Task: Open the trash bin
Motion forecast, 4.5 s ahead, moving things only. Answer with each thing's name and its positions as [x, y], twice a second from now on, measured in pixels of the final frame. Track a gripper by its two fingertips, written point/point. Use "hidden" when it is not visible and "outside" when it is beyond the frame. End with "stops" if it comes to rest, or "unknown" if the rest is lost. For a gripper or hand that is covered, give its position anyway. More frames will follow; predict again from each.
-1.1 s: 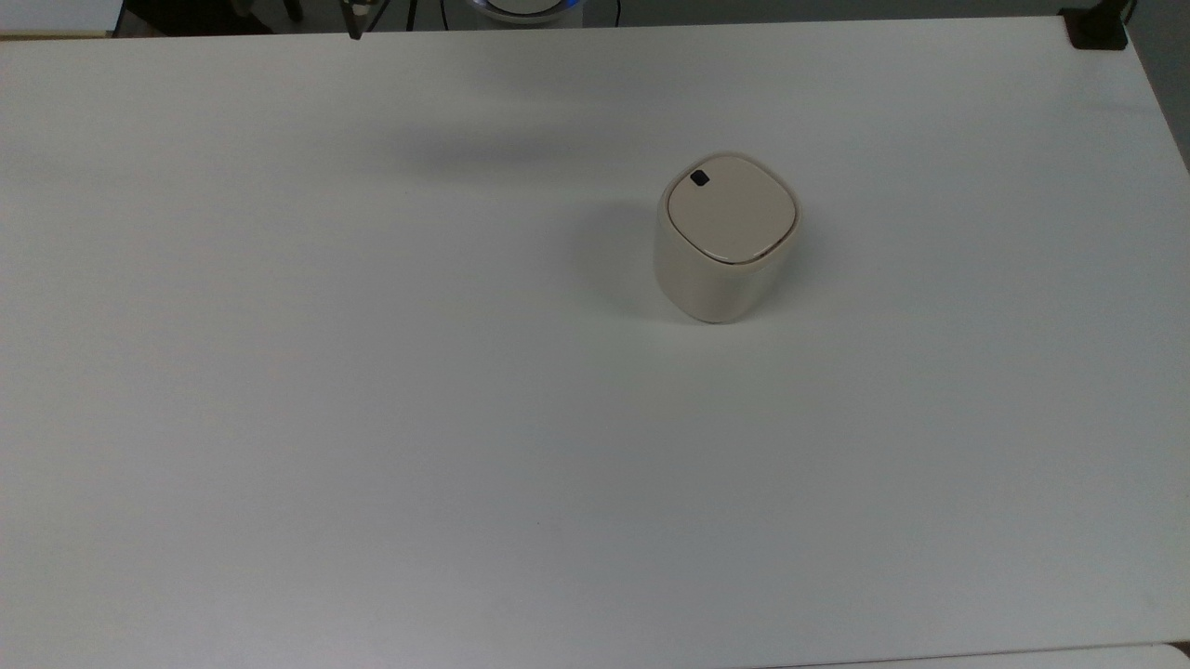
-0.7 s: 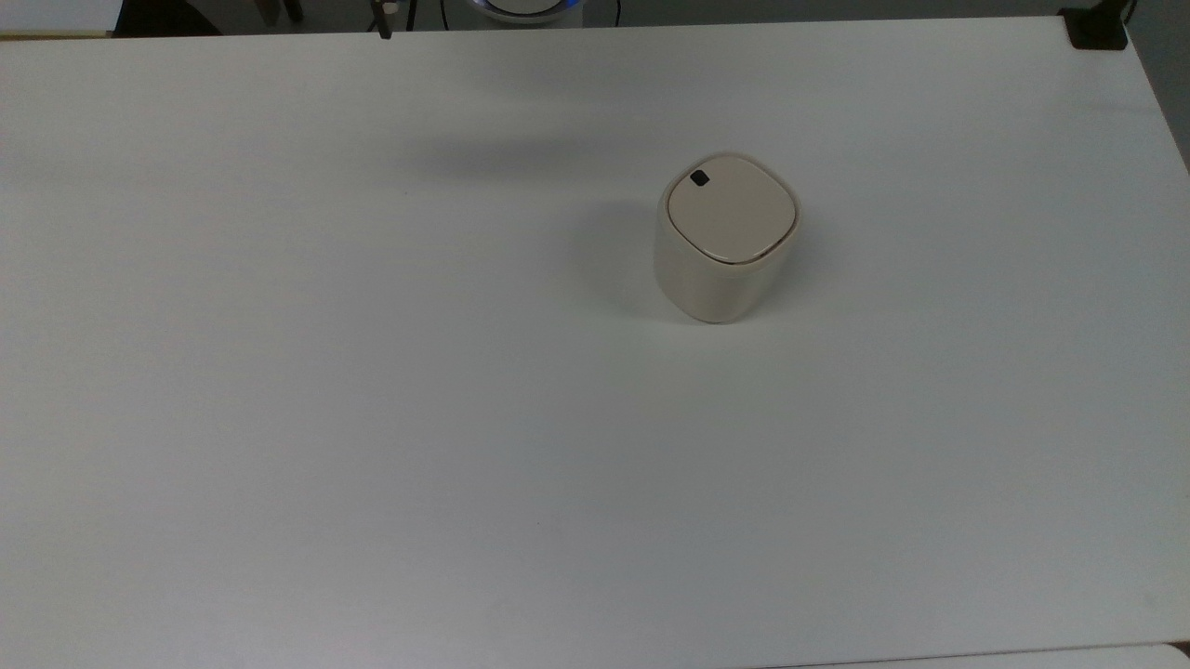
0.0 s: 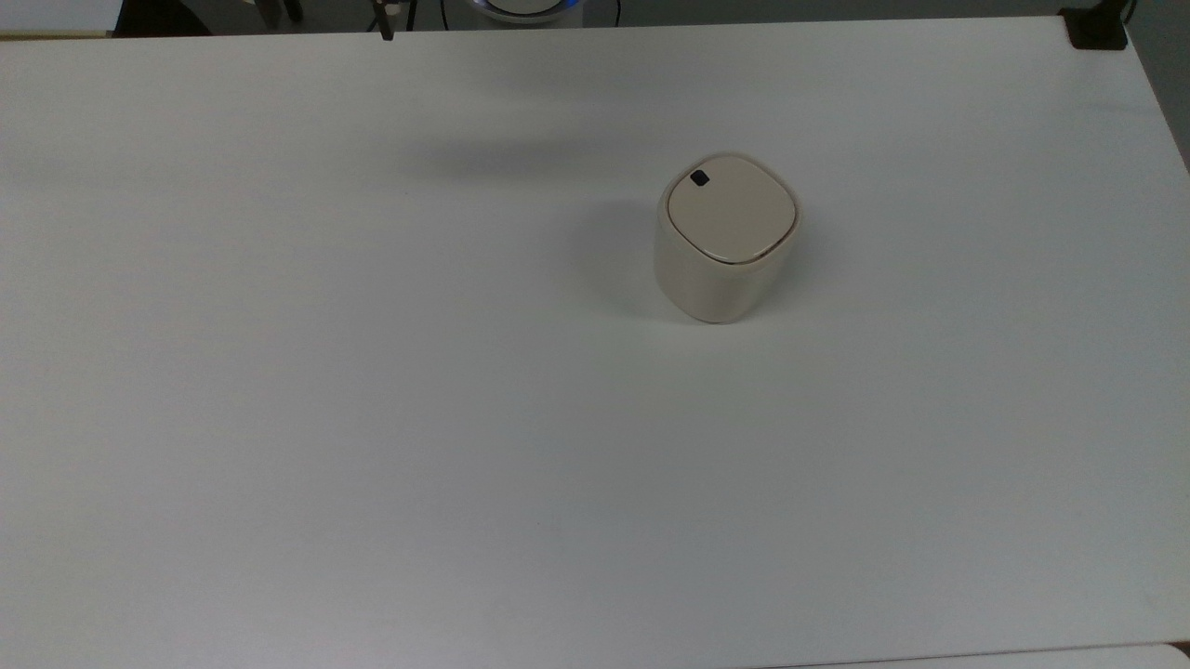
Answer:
gripper: [282, 19]/[388, 30] [358, 66]/[395, 63] [541, 117]/[542, 116] [687, 155]/[688, 155] [735, 200]/[736, 200] [714, 195]/[714, 195] [702, 196]/[702, 195] [704, 193]/[705, 193] [677, 161]/[678, 161] [515, 70]/[538, 66]

